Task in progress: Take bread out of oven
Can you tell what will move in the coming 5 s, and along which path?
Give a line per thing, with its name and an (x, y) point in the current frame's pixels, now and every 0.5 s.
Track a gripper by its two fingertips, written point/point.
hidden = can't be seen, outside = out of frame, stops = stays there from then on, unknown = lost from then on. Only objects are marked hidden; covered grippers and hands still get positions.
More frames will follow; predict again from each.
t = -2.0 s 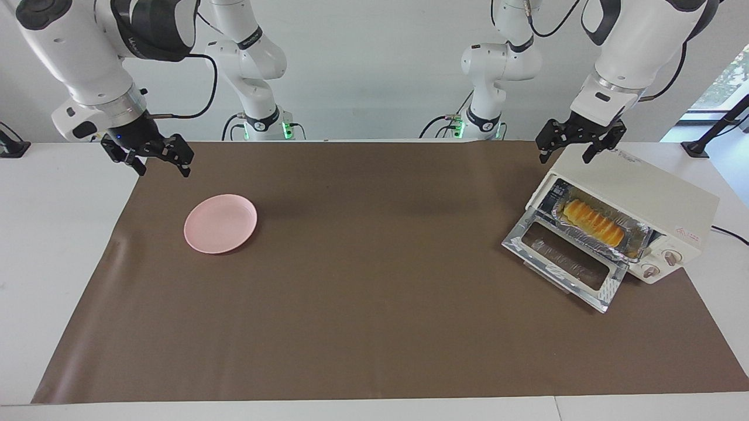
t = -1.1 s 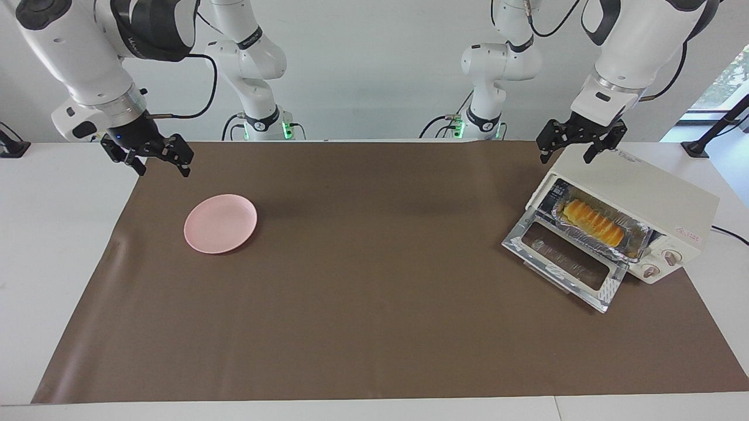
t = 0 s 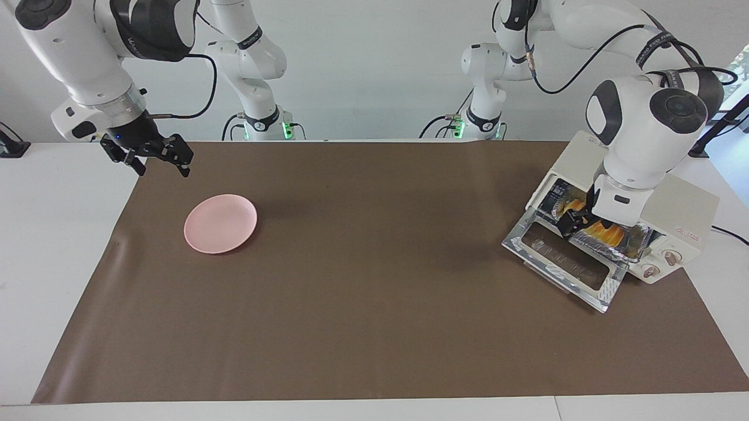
robot's left gripper: (569, 237)/(605, 225) (578, 245)/(606, 225) (569, 255)/(595, 231) (567, 256)/(593, 232) (569, 256)/(593, 231) (568, 255)/(592, 231) (569, 258)/(592, 233) (566, 257)/(589, 233) (569, 255)/(591, 231) (571, 254)/(590, 232) (575, 251)/(579, 247)
robot's right gripper: (144, 173)/(185, 174) (145, 172)/(186, 173) (148, 171)/(189, 173) (159, 170)/(199, 171) stops

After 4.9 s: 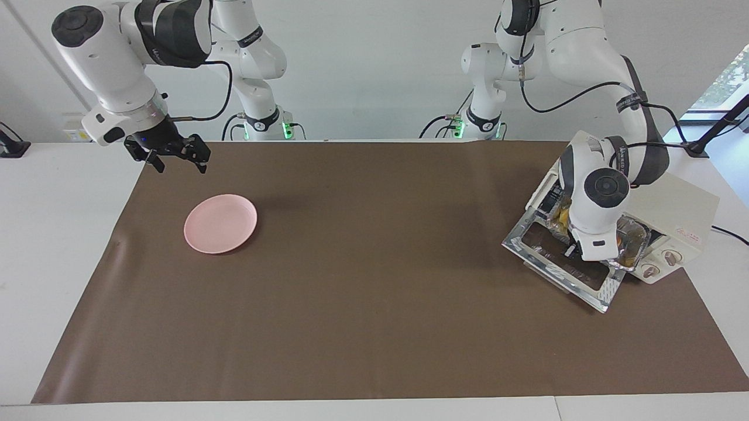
foil tray: (594, 233) (593, 238) (591, 242) (533, 243) (470, 244) (416, 251) (401, 254) (381, 246) (378, 238) stops
ridged golden bread: (591, 229) (589, 234) (584, 240) (525, 243) (463, 243) (408, 250) (397, 251) (380, 244) (376, 237) stops
robot's left gripper: (576, 251)/(580, 245) (572, 251)/(575, 247) (569, 254)/(570, 254) (504, 253)/(505, 252) (438, 249)/(439, 249) (384, 255)/(384, 255) (372, 253)/(373, 253) (354, 240)/(355, 240) (353, 236)/(353, 236) (350, 234)/(351, 234) (343, 235)/(357, 234)
robot's right gripper: (163, 170)/(202, 171) (163, 170)/(202, 171) (163, 170)/(202, 171) (163, 170)/(202, 171) (163, 170)/(201, 171) (160, 173)/(200, 174) (154, 179)/(193, 180) (143, 193)/(182, 195) (145, 193)/(184, 196) stops

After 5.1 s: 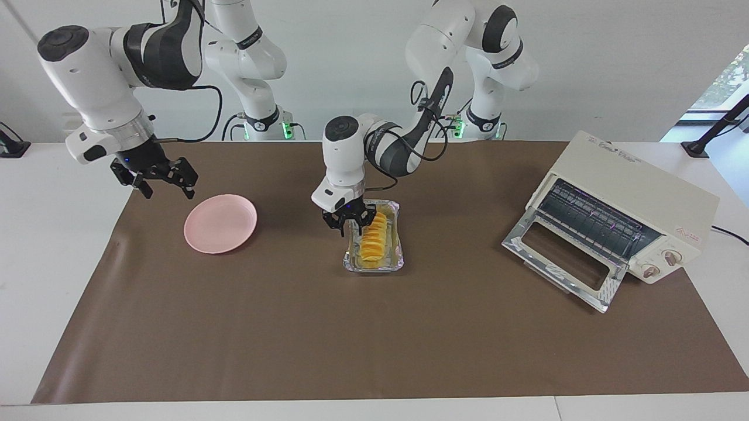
foil tray: (373, 236) (373, 236) (373, 236) (373, 236) (373, 236) (373, 236) (373, 237) (359, 240) (299, 248) (253, 261) (210, 276)
ridged golden bread: (373, 237) (373, 237) (373, 237) (373, 237) (373, 237) (373, 237) (373, 238) (361, 241) (303, 248) (259, 261) (217, 275)
robot's left gripper: (342, 236)/(358, 234) (353, 244)/(386, 238) (422, 223)/(457, 213) (528, 185)/(566, 179) (555, 161)/(592, 156) (547, 156)/(585, 155) (545, 161)/(583, 159) stops
robot's right gripper: (151, 196)/(190, 196) (183, 201)/(223, 199) (241, 214)/(279, 212) (294, 225)/(330, 225) (324, 236)/(357, 239) (332, 238)/(361, 241) (338, 242)/(355, 244) (346, 245)/(346, 245) (280, 255)/(281, 255) (198, 266)/(199, 266) (183, 286)/(184, 286)

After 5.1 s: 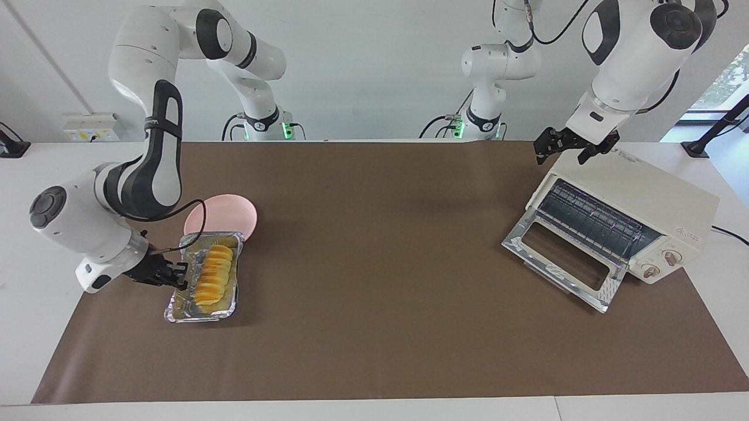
ridged golden bread: (213, 276) (209, 277) (210, 279) (211, 281) (211, 281) (211, 281) (212, 280) (215, 278) (211, 270) (206, 228) (218, 202)
robot's right gripper: (183, 287)/(184, 287) (178, 291)/(178, 291) (181, 291)/(182, 291) (177, 291)/(183, 290) (165, 289)/(199, 284) (190, 295)/(224, 292) (194, 290)/(226, 288) (206, 290)/(218, 288) (204, 279)/(207, 278) (199, 236)/(201, 235) (212, 209)/(214, 209)

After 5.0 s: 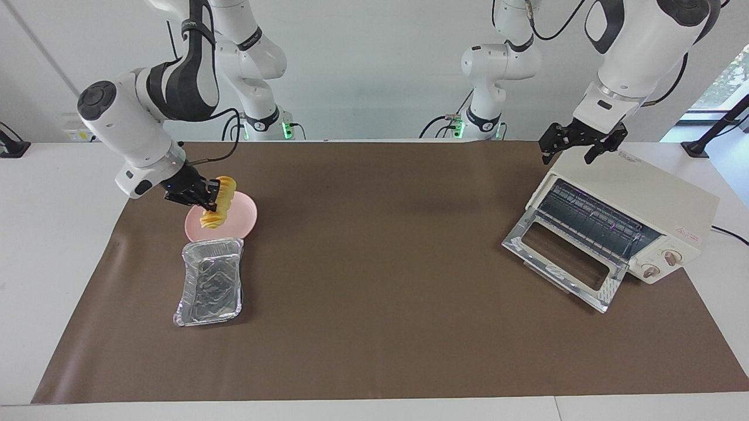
robot's right gripper: (212, 209)/(214, 209) (213, 206)/(215, 205) (210, 208)/(212, 208) (213, 209)/(215, 209) (215, 215)/(216, 215) (219, 221)/(222, 221) (207, 220)/(233, 216) (193, 207)/(226, 201) (179, 187)/(215, 182) (158, 176)/(198, 173) (145, 178)/(186, 176)

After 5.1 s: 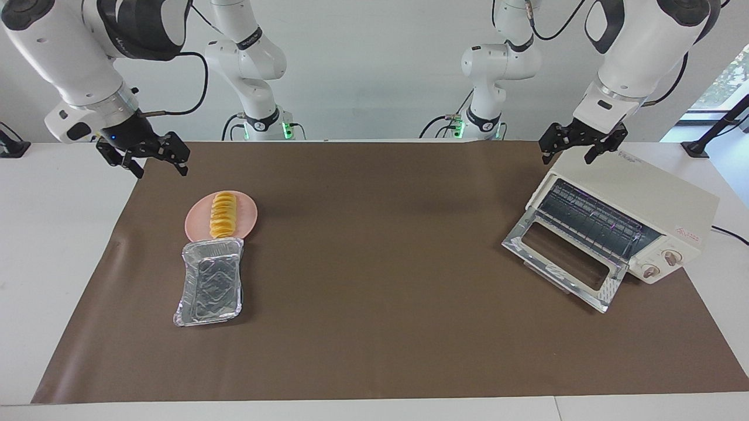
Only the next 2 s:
robot's right gripper: (142, 175)/(184, 173) (138, 173)/(179, 172) (128, 171)/(169, 171) (132, 171)/(173, 171) (137, 172)/(178, 171)

